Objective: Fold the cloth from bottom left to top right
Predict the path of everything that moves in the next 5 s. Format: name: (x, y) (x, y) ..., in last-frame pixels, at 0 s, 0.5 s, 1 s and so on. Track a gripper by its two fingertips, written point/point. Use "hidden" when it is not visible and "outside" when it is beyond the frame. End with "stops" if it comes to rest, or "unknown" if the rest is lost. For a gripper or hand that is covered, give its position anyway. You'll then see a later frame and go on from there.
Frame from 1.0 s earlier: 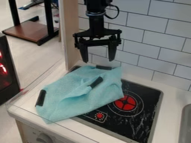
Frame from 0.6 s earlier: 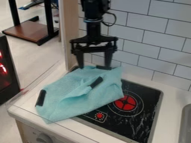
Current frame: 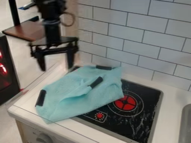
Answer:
light blue cloth: (81, 92) (81, 92) (81, 92) (81, 92) (79, 93) (75, 93) (76, 90) (89, 87) (93, 89) (95, 90) (94, 90)
black robot gripper: (44, 71)/(70, 68) (28, 85)/(53, 81) (29, 94)/(52, 90) (31, 103)/(51, 100) (35, 103)/(46, 102) (35, 99)/(40, 99) (40, 86)/(44, 85) (67, 74)/(72, 73) (93, 81)/(98, 80) (104, 88)/(108, 87) (100, 90)/(113, 88)

